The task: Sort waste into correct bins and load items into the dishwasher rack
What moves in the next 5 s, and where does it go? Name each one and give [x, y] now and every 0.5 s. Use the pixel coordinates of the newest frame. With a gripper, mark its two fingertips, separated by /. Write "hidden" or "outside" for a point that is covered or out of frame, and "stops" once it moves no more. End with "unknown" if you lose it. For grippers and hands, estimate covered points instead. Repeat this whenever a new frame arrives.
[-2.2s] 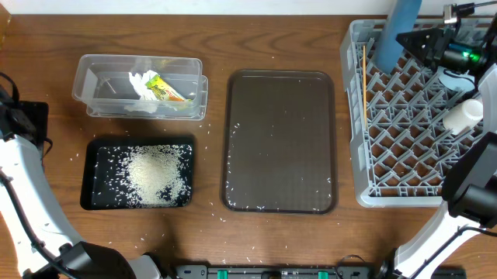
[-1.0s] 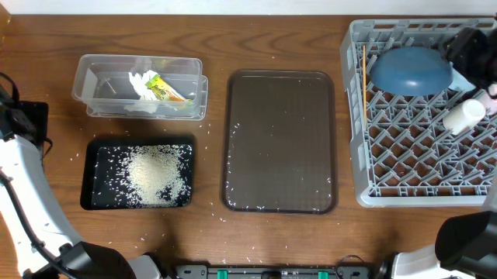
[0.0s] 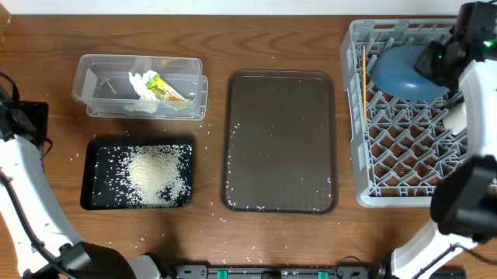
robot's right gripper: [427, 67]/[431, 70] [437, 53]/[442, 57] [421, 95]/[422, 95] [433, 86]/[454, 100] [377, 126]/[425, 138] [363, 155]/[406, 170] [338, 128]/[380, 128] [331, 144]/[370, 136] [336, 156]/[377, 145] [351, 160]/[393, 153] [357, 160]/[400, 156]

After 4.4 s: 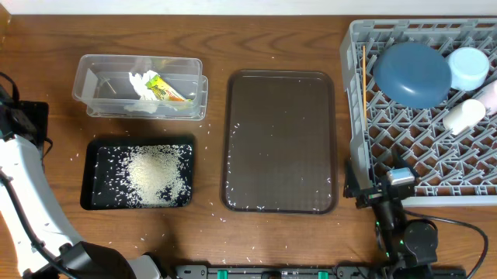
robot's left gripper: [30, 163]/[33, 120] [30, 163]/[33, 120] [30, 163]/[33, 120] [30, 163]/[33, 120] [33, 168]/[37, 125] [79, 174]/[92, 135] [108, 208]/[129, 173] [120, 180]/[151, 160] [122, 165]/[157, 153] [127, 163]/[167, 156] [128, 162]/[167, 156]
robot's right gripper: [348, 159]/[390, 151] [357, 160]/[400, 156] stops

